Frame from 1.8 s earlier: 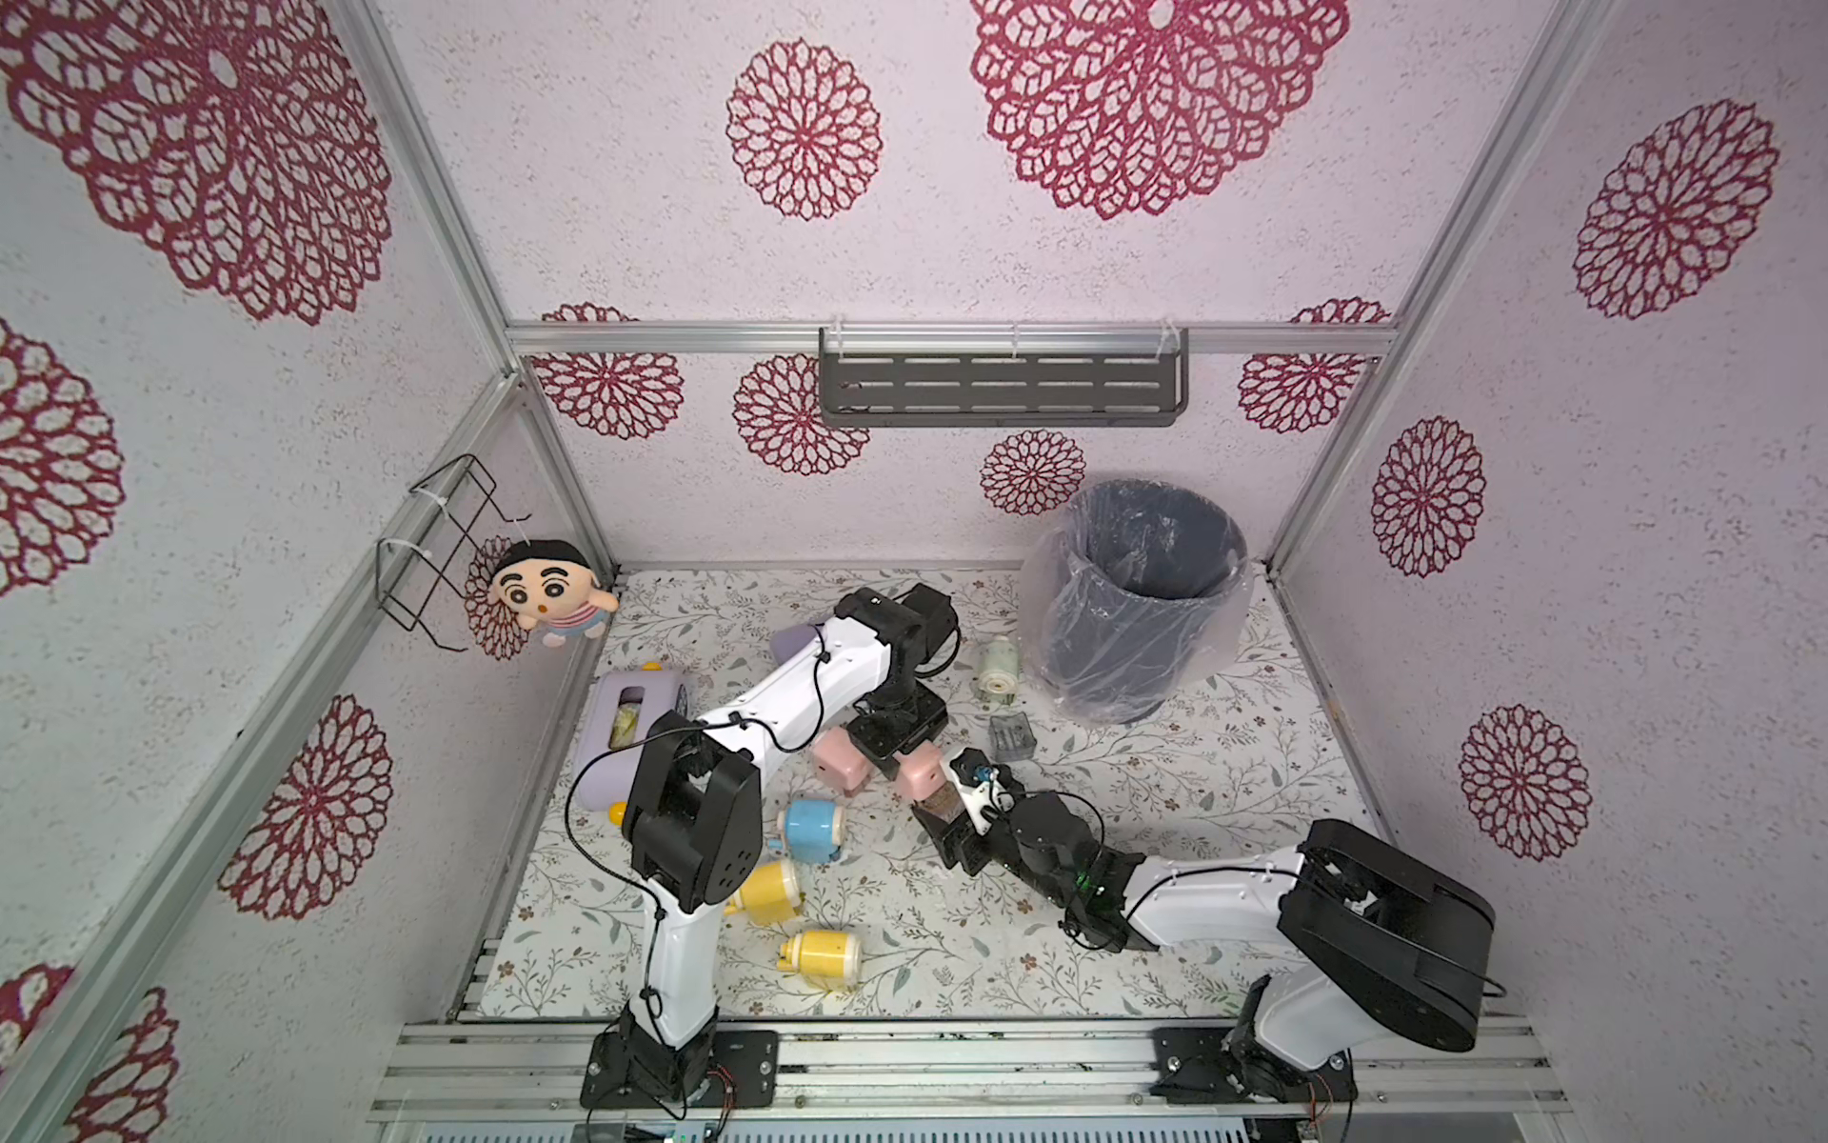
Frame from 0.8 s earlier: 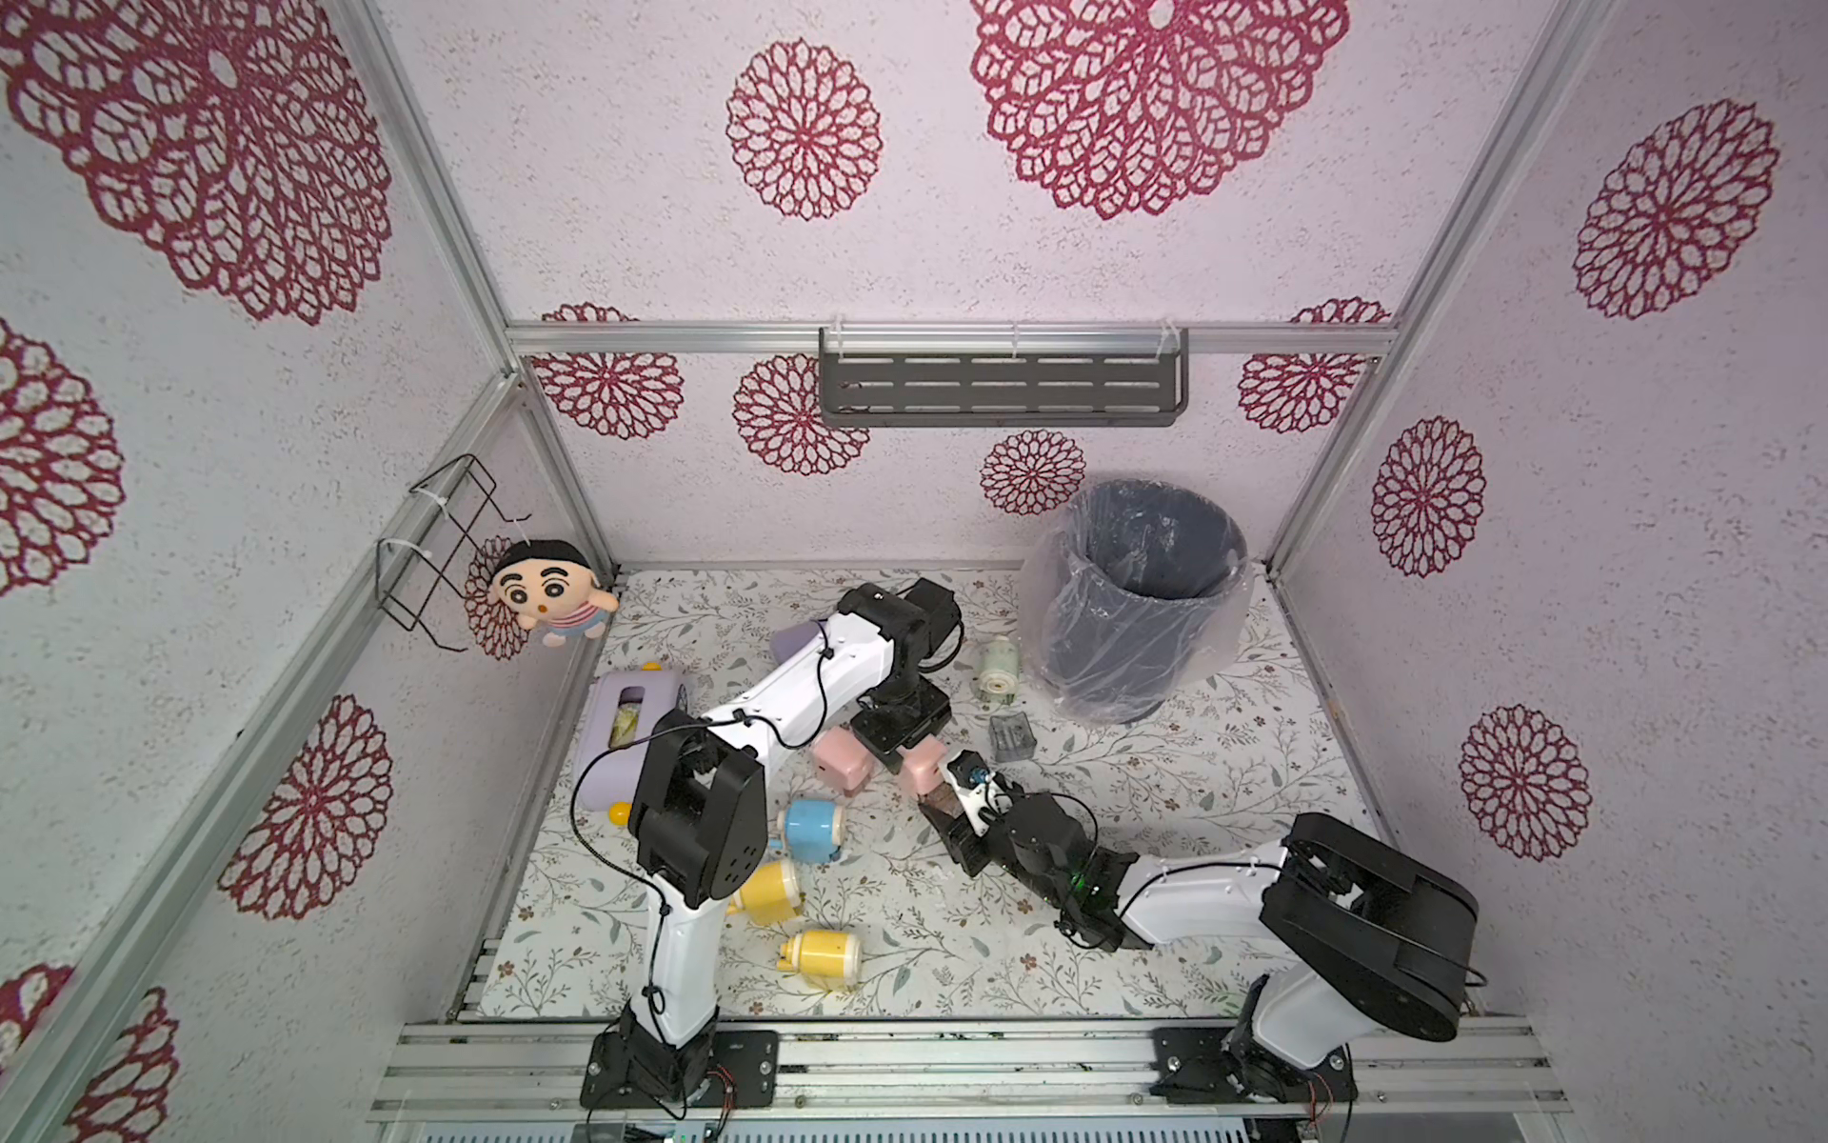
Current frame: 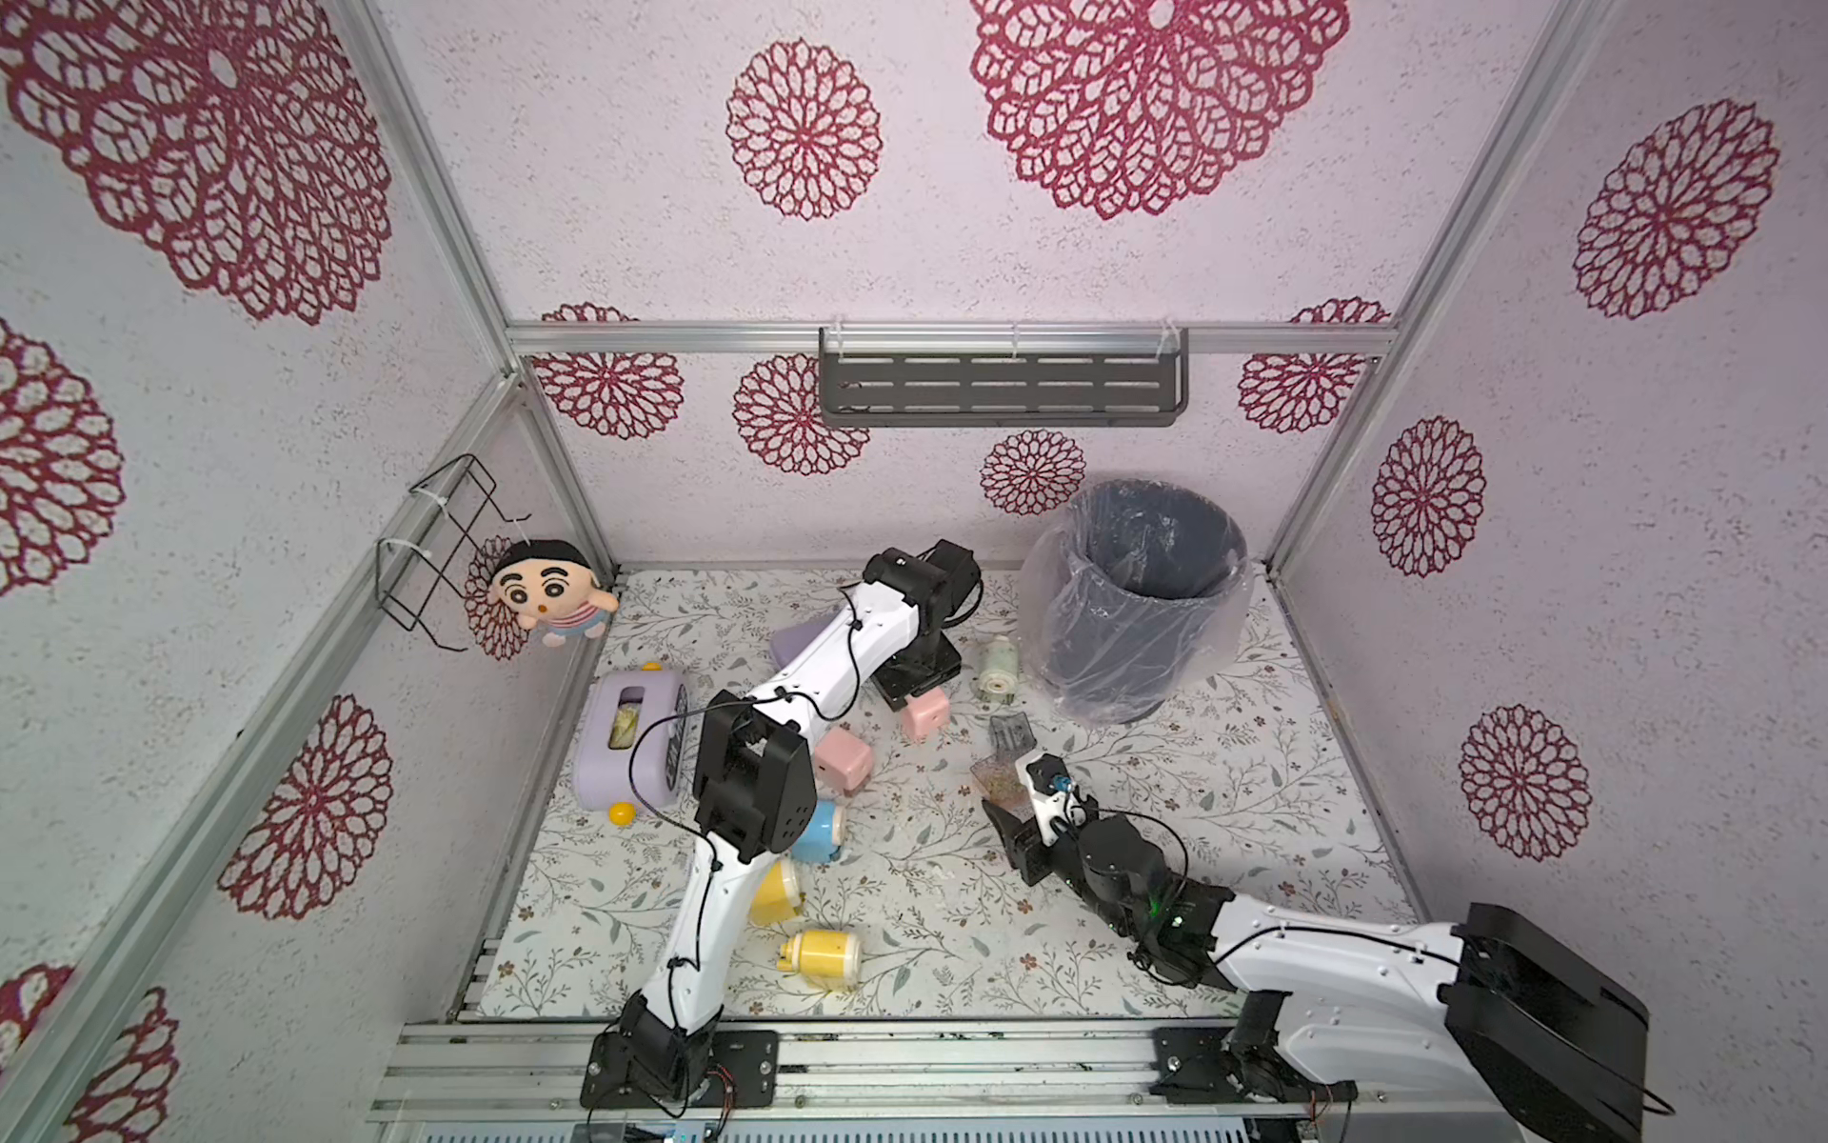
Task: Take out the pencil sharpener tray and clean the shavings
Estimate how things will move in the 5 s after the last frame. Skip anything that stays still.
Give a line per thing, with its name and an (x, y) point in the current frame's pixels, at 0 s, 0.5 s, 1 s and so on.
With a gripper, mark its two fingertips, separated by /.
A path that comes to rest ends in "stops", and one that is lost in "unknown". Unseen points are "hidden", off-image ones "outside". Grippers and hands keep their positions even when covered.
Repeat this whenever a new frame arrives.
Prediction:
pink pencil sharpener: (925, 712) (931, 700) (936, 691) (941, 682) stops
clear pink shavings tray: (997, 780) (1054, 777) (1054, 777) (1054, 777) (1052, 773) (1064, 757) (1078, 685) (1091, 595) (1120, 545) (1152, 506) (1152, 501)
robot's left gripper: (895, 705)/(929, 684) (906, 692)/(942, 679) (919, 672)/(954, 660) (919, 671)/(966, 655) (914, 668)/(976, 649) (890, 632)/(962, 613) (891, 693)/(958, 685) (885, 720)/(949, 726) (882, 703)/(947, 710) stops
robot's right gripper: (986, 803)/(1021, 779) (1036, 794)/(1074, 778) (1041, 796)/(1080, 781) (1038, 800)/(1076, 784) (1037, 797)/(1075, 782) (1039, 771)/(1078, 754) (1055, 748)/(1096, 732) (1067, 608)/(1113, 601) (1107, 527)/(1149, 534) (1139, 488)/(1154, 527) (1162, 474)/(1148, 520)

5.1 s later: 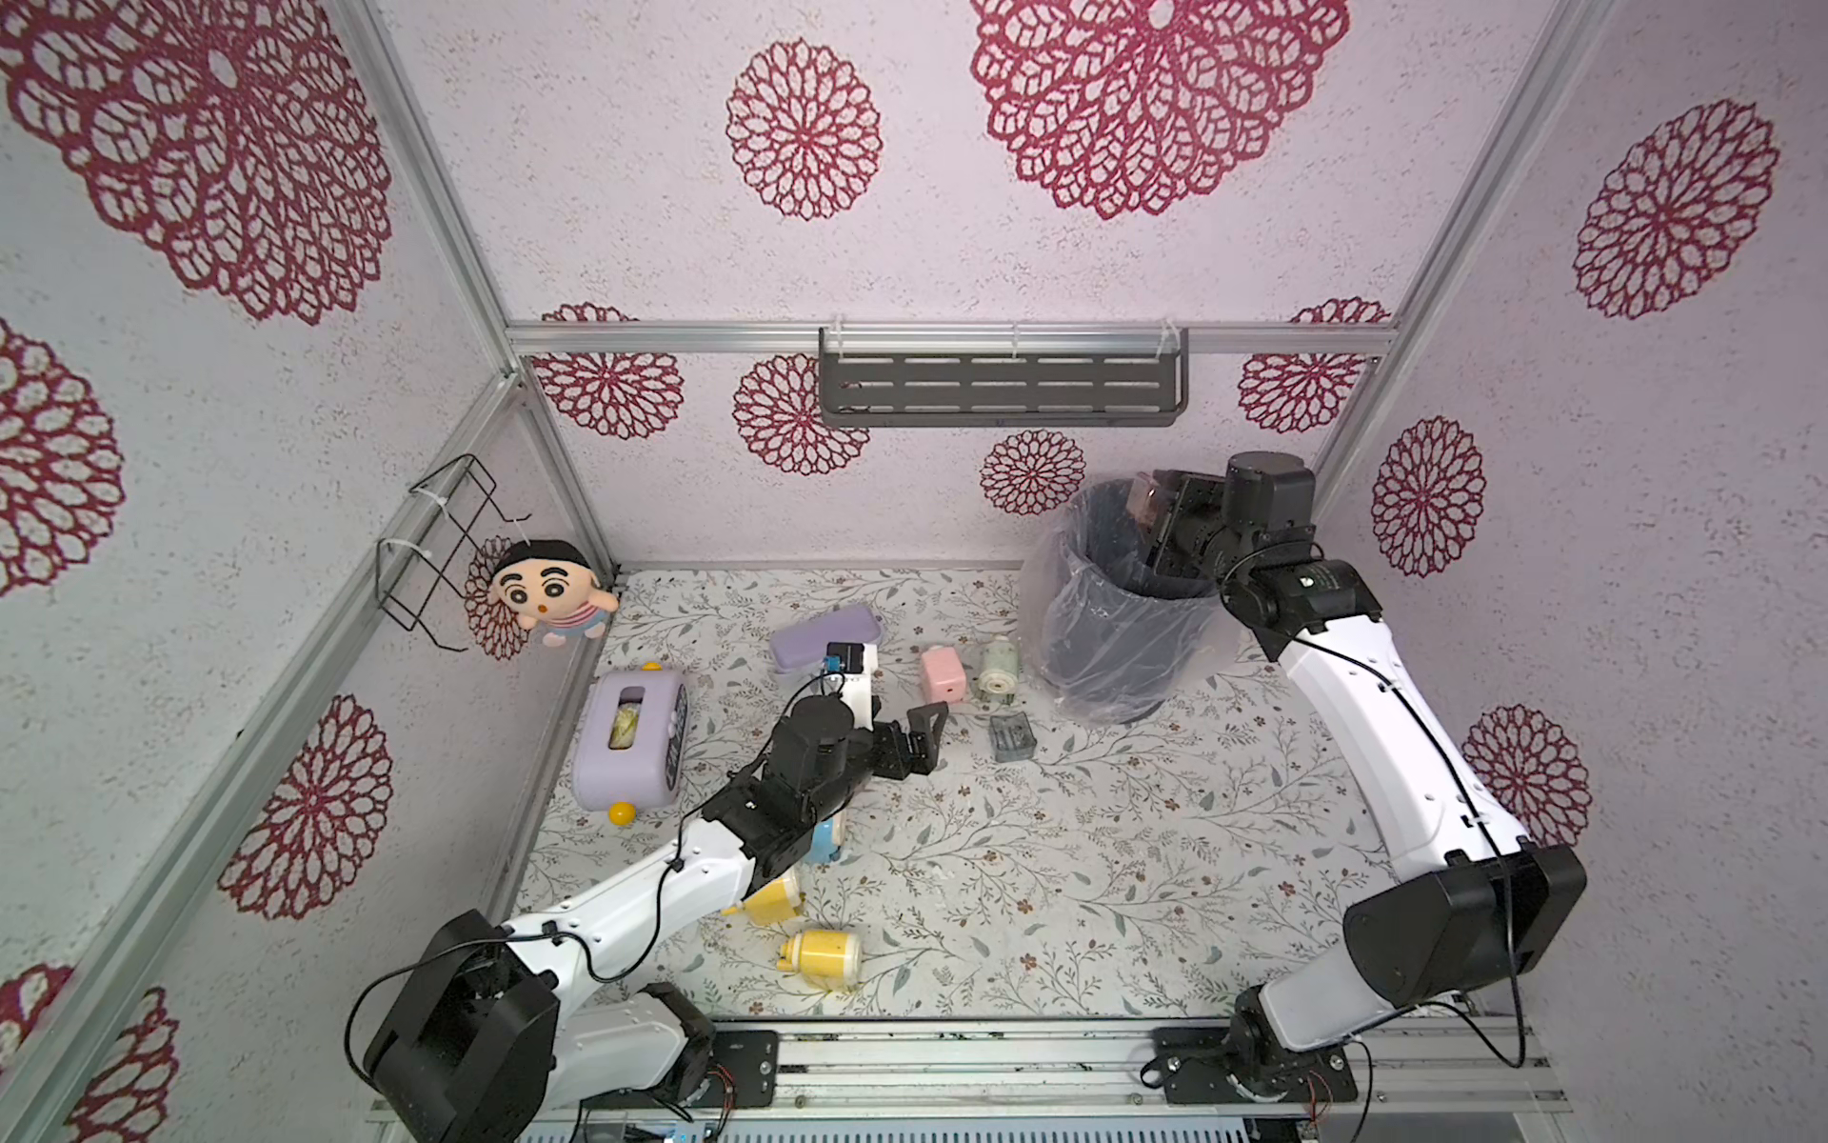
clear pink shavings tray: (1151, 500) (1139, 510) (1137, 534) (1144, 542) (1149, 539) (1154, 534) (1151, 549) (1156, 518) (1026, 672) (971, 740) hidden
robot's left gripper: (880, 701)/(946, 708) (879, 701)/(945, 708) (876, 708)/(941, 715) (876, 706)/(941, 713) (876, 706)/(942, 714) (877, 705)/(942, 714) (877, 705)/(943, 714) (861, 693)/(929, 703) (834, 702)/(905, 706) (798, 702)/(859, 686) (805, 703)/(864, 687)
robot's right gripper: (1160, 475)/(1144, 520) (1145, 495)/(1128, 538) (1150, 521)/(1128, 561) (1157, 509)/(1133, 549) (1169, 497)/(1145, 538) (1170, 513)/(1147, 553) (1167, 531)/(1146, 571) (1149, 505)/(1157, 541) (1009, 688)/(1045, 690) (955, 758)/(993, 753) (936, 750)/(974, 743)

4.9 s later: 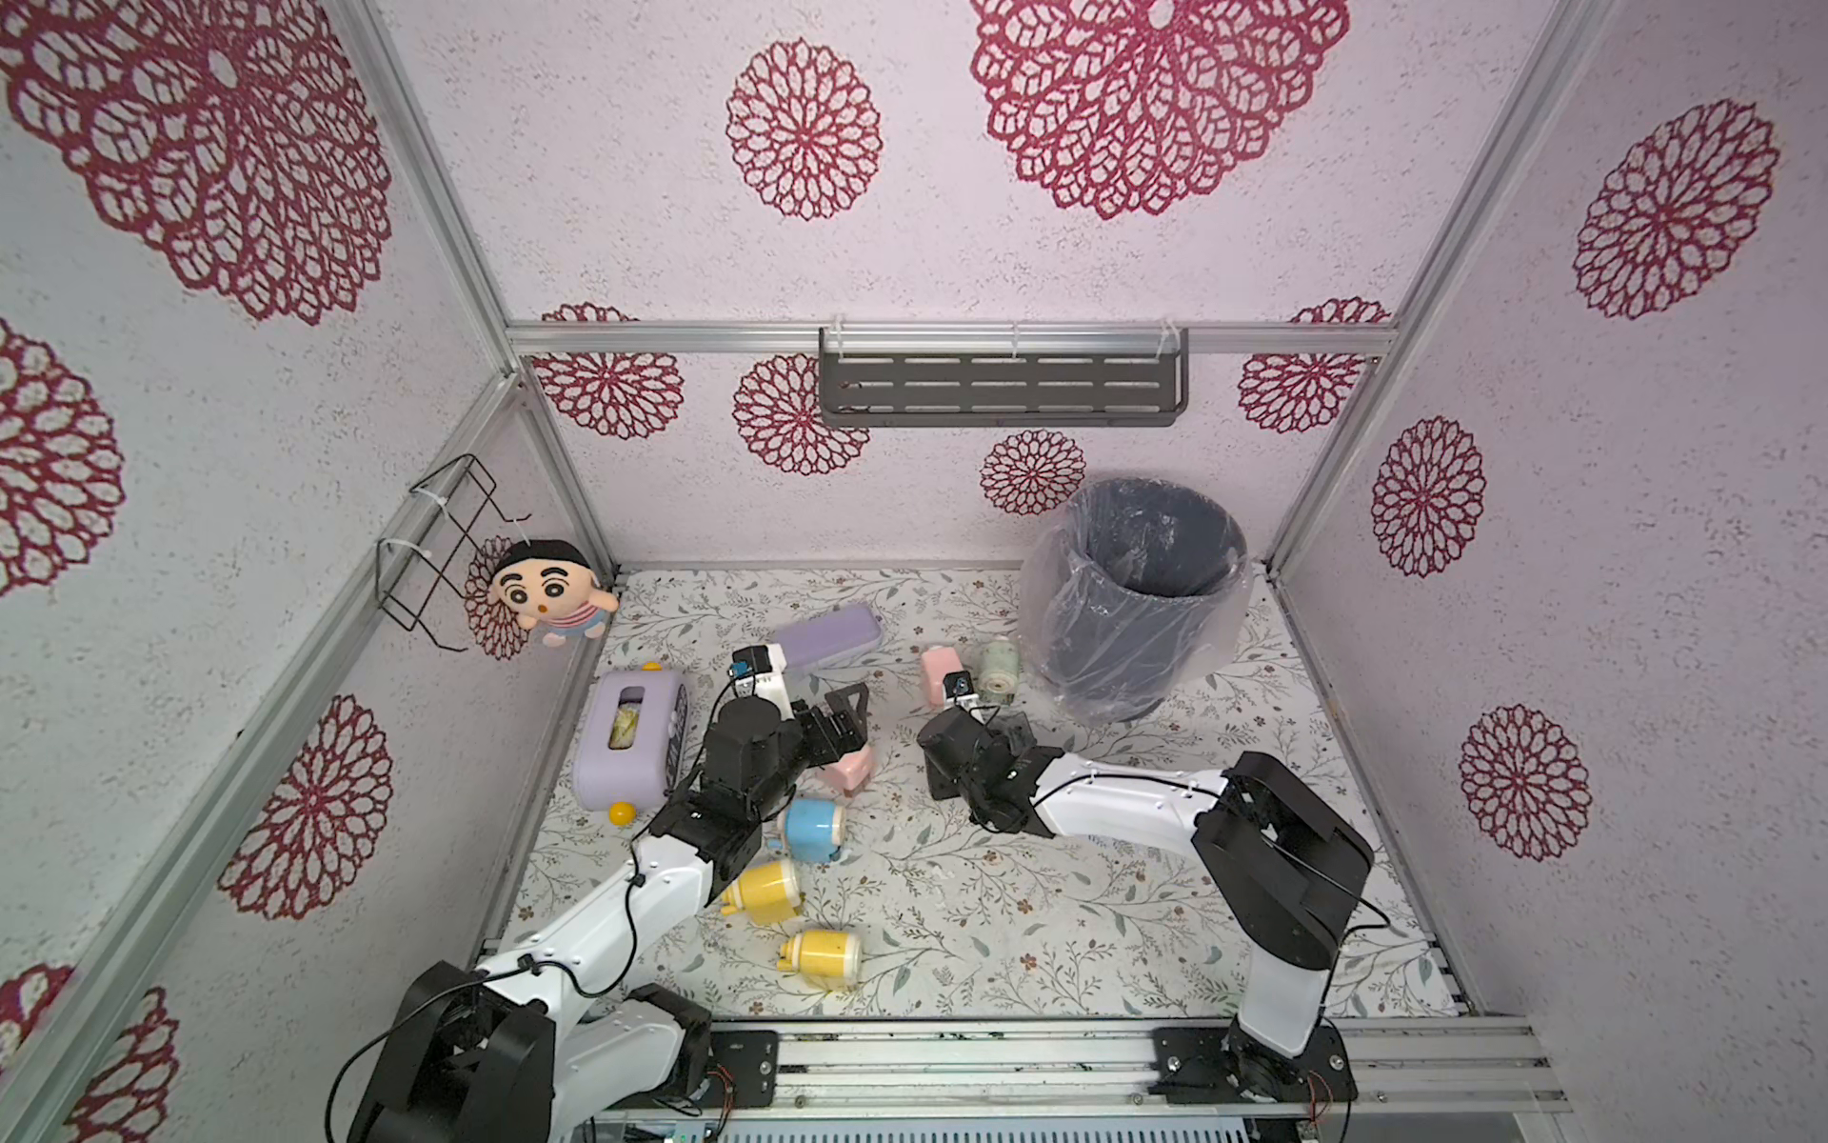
pink pencil sharpener: (843, 760) (843, 760) (843, 760) (843, 760) (843, 760) (843, 760) (844, 762) (845, 763) (846, 764) (848, 766) (875, 737)
clear pink shavings tray: (851, 772) (851, 772) (851, 772) (851, 772) (851, 772) (851, 772) (853, 773) (854, 774) (854, 775) (854, 777) (881, 748)
robot's left gripper: (805, 704)/(863, 688) (805, 702)/(864, 687) (804, 701)/(863, 686) (804, 700)/(862, 685) (764, 696)/(826, 666) (770, 760)/(824, 707) (808, 768)/(861, 724) (822, 792)/(864, 754) (817, 787)/(860, 746) (830, 778)/(860, 749) (866, 740)/(896, 710)
robot's right gripper: (936, 750)/(974, 743) (943, 738)/(980, 731) (935, 737)/(974, 729) (934, 748)/(978, 737) (937, 713)/(1005, 695) (1032, 765)/(1103, 756) (1063, 757)/(1132, 760) (1058, 761)/(1126, 763) (1055, 764)/(1123, 764) (1055, 763)/(1122, 759) (1031, 781)/(1095, 761)

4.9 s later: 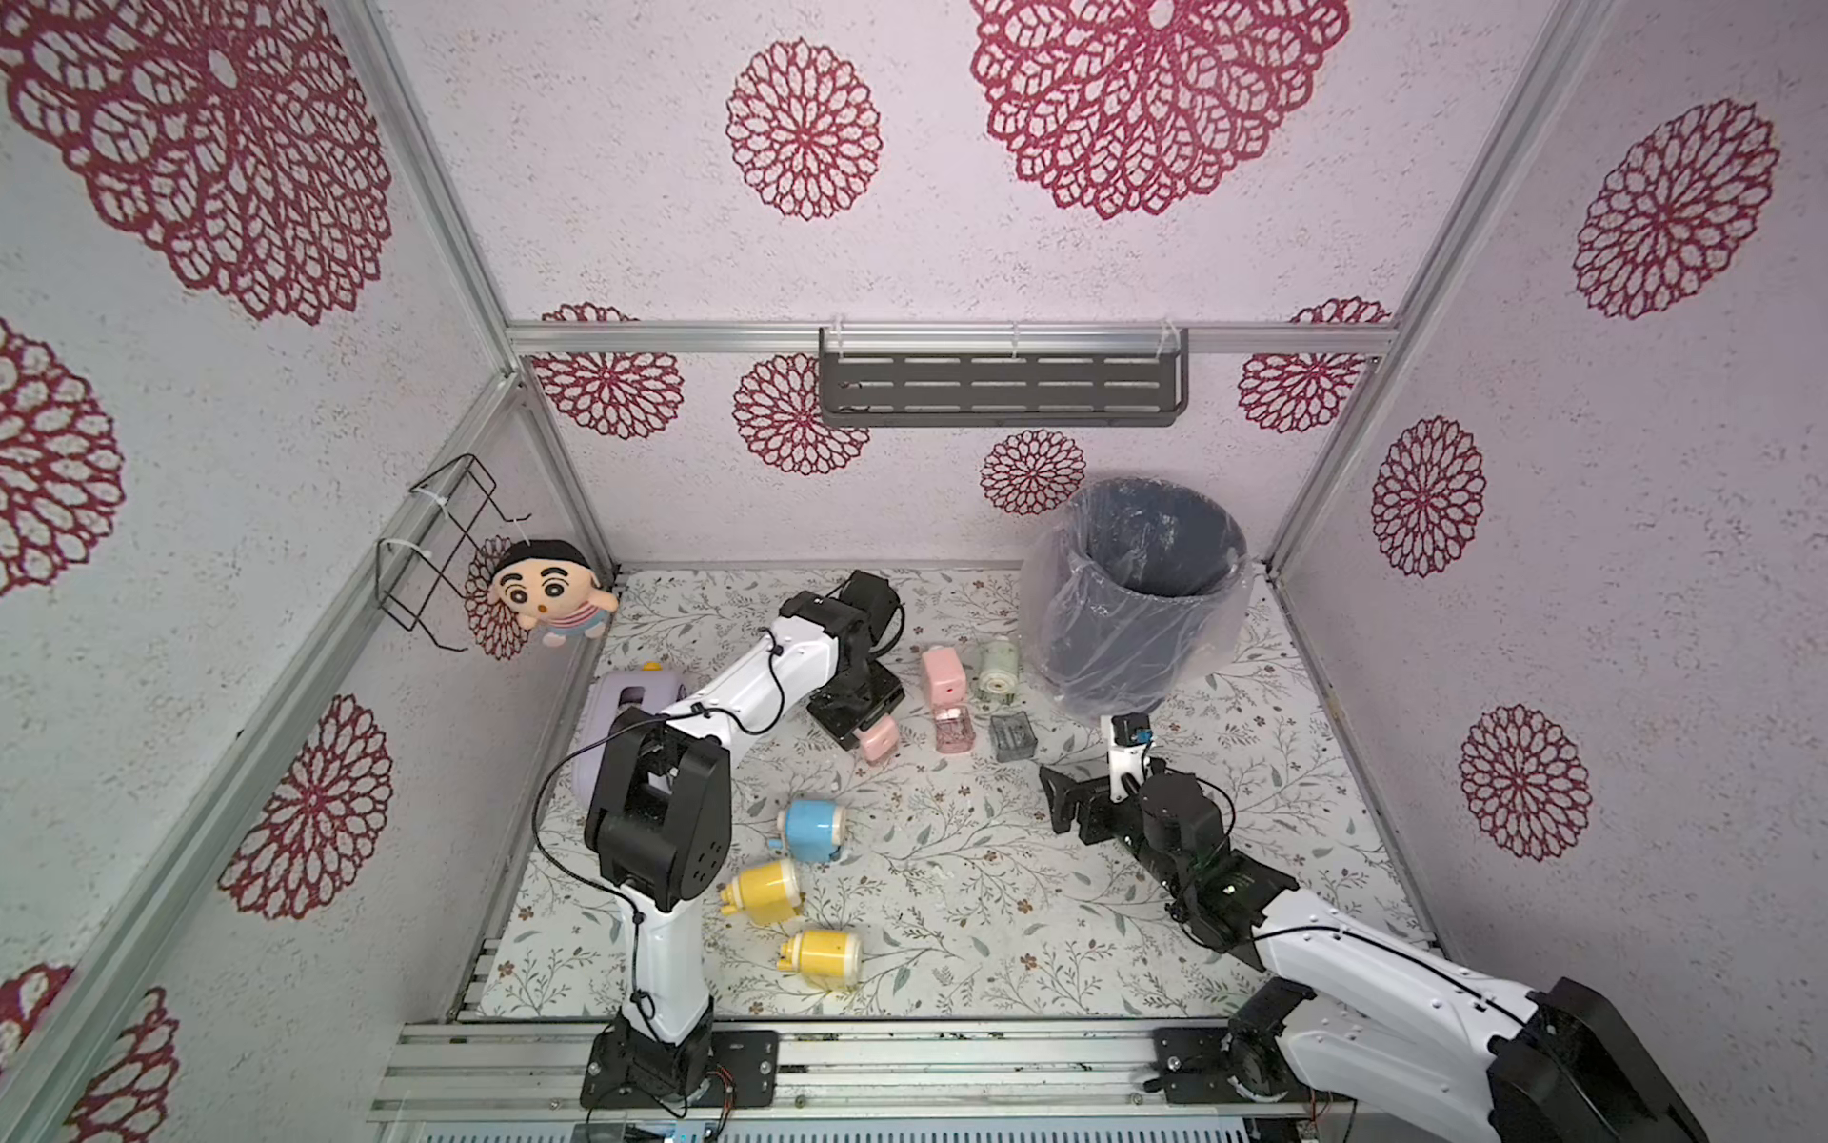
pink pencil sharpener: (874, 734) (881, 748) (888, 761) stops
clear pink shavings tray: (880, 746) (887, 759) (894, 772) stops
robot's left gripper: (856, 745)/(886, 716) (884, 756)/(918, 725) (870, 780)/(906, 749) stops
robot's right gripper: (1040, 773)/(1106, 758) (988, 812)/(1045, 772) (930, 832)/(983, 779) (895, 818)/(951, 766) (883, 808)/(933, 762) (879, 803)/(917, 768) (872, 809)/(920, 765) (867, 799)/(908, 763) stops

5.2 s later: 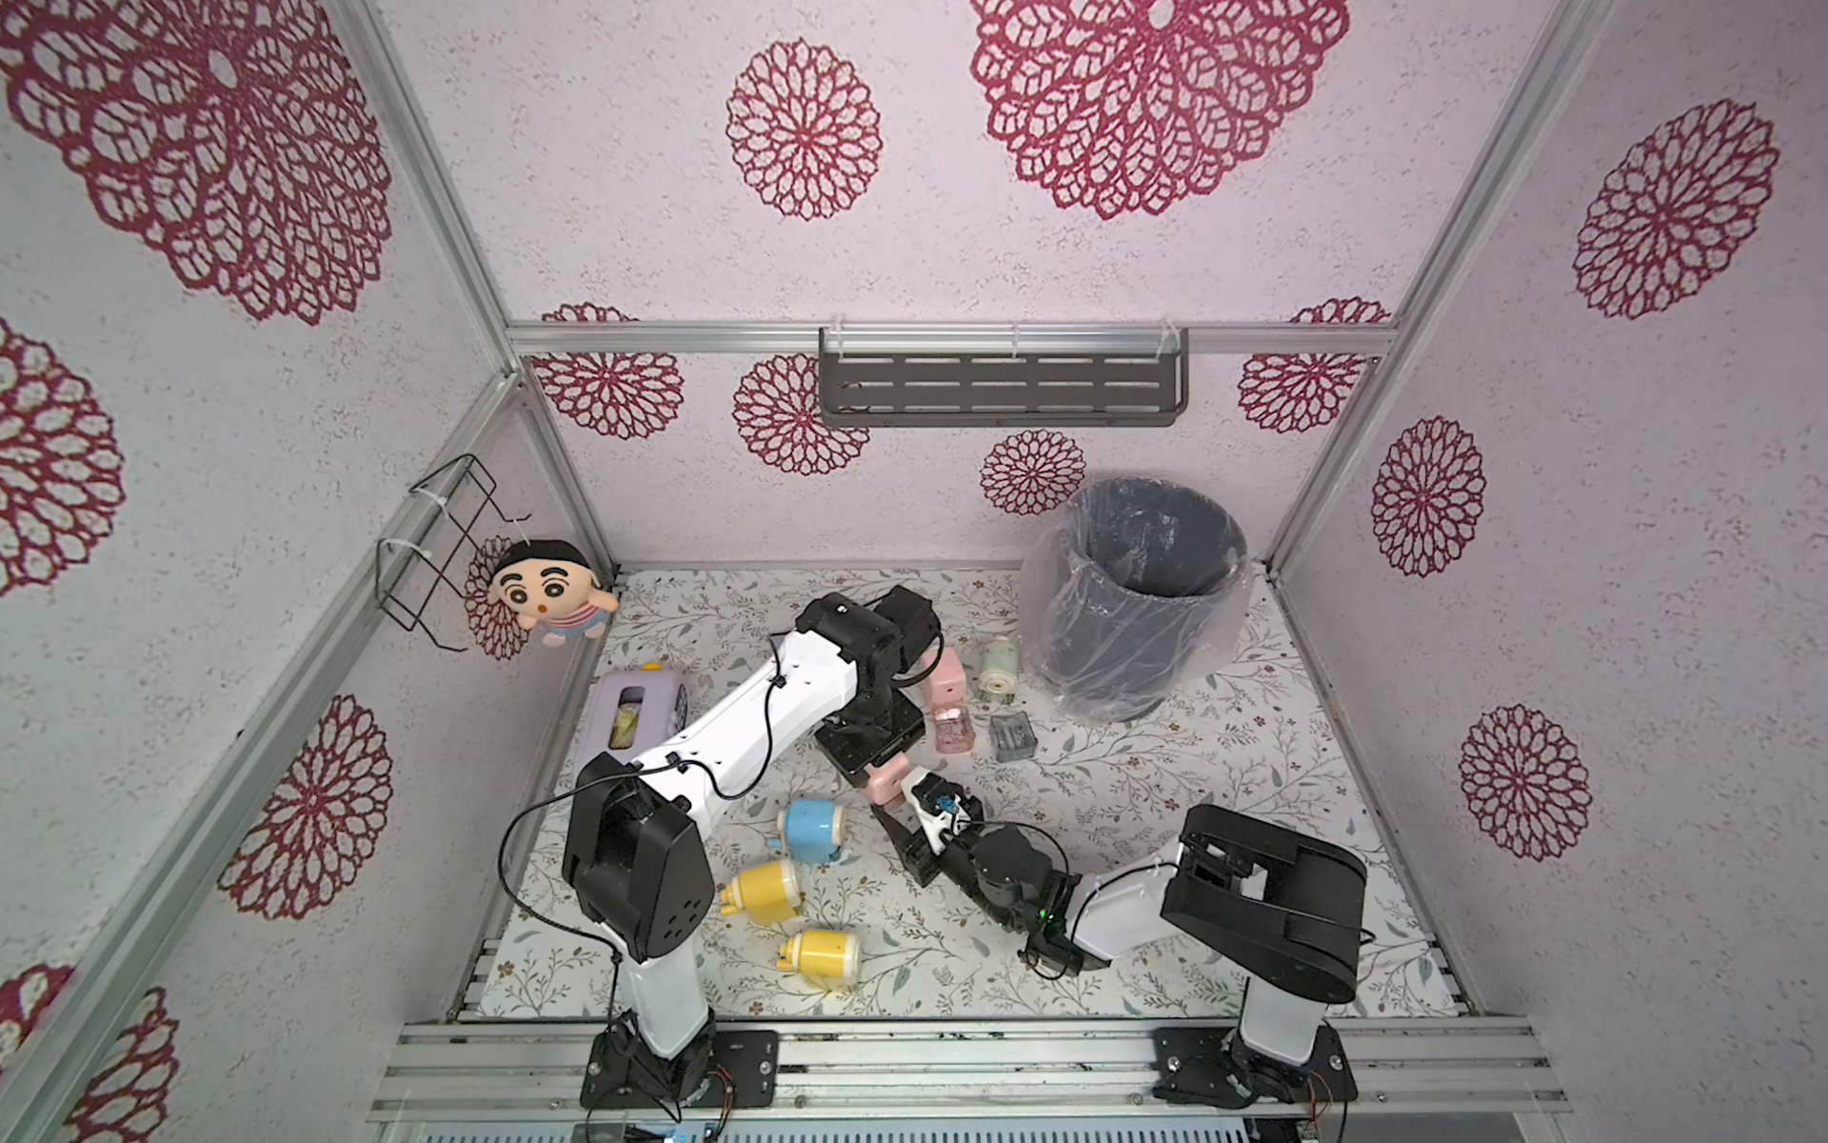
pink pencil sharpener: (888, 774) (886, 772) (884, 772) (883, 772) (883, 772) (876, 758) (871, 726) (881, 699) (886, 692) stops
clear pink shavings tray: (894, 786) (892, 786) (889, 786) (888, 786) (888, 788) (895, 791) (945, 807) (977, 818) (975, 819) (976, 812) (1003, 792)
robot's left gripper: (860, 782)/(896, 752) (858, 781)/(894, 751) (856, 777)/(892, 748) (856, 777)/(892, 748) (856, 778)/(891, 749) (847, 764)/(883, 736) (841, 728)/(879, 709) (866, 687)/(903, 677) (870, 686)/(908, 679) (860, 696)/(917, 686) (842, 679)/(911, 656)
robot's right gripper: (875, 809)/(907, 779) (876, 811)/(910, 780) (871, 808)/(916, 771) (869, 804)/(908, 773) (869, 803)/(903, 774) (880, 810)/(913, 781) (942, 834)/(975, 807) (967, 843)/(1001, 820) (965, 848)/(999, 825) (960, 840)/(994, 818) (983, 814)/(1019, 793)

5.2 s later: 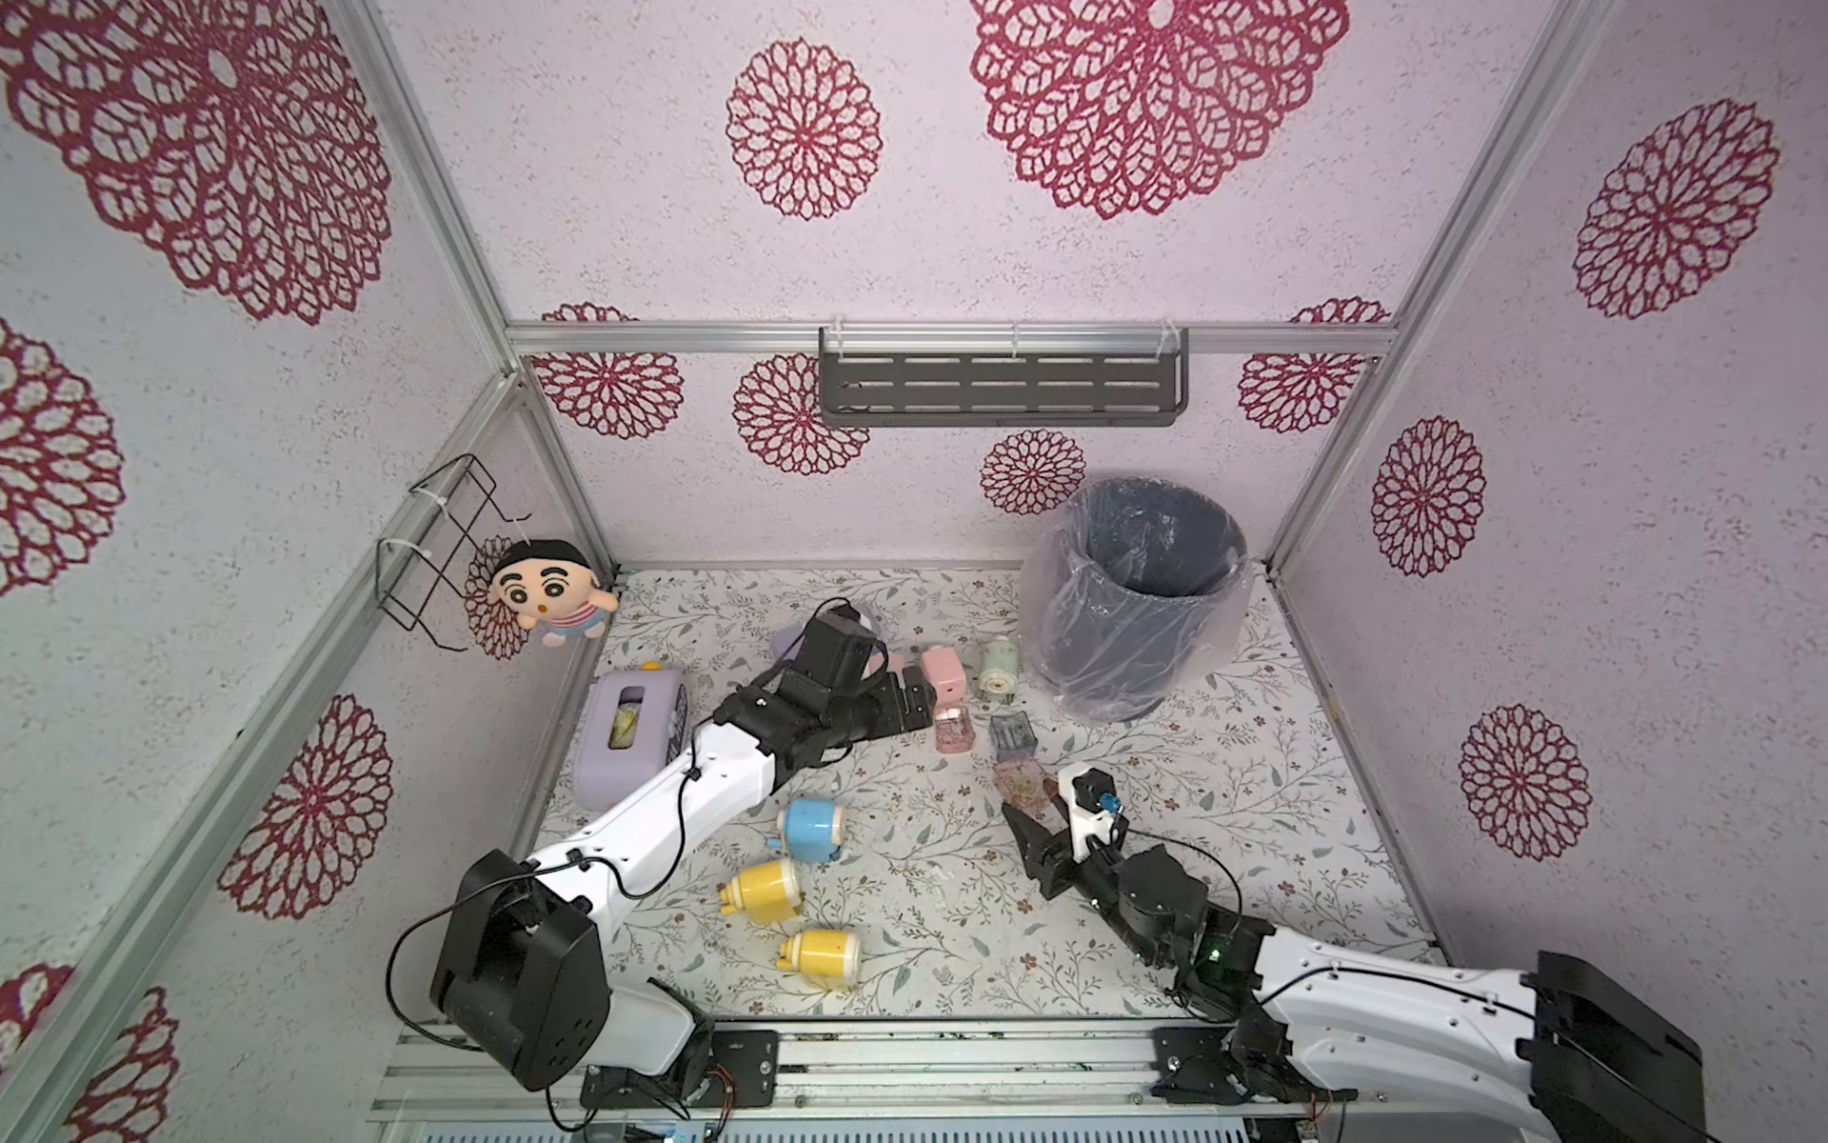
clear pink shavings tray: (1020, 783) (1070, 735) (1080, 609) (1112, 542) (1125, 523) stops
robot's right gripper: (1005, 806)/(1042, 786) (1056, 777)/(1096, 763) (1061, 609)/(1106, 603) (1106, 534)/(1150, 538) (1130, 489)/(1157, 519) (1123, 502)/(1122, 545) (1151, 490)/(1132, 532) (1159, 512)/(1139, 552) stops

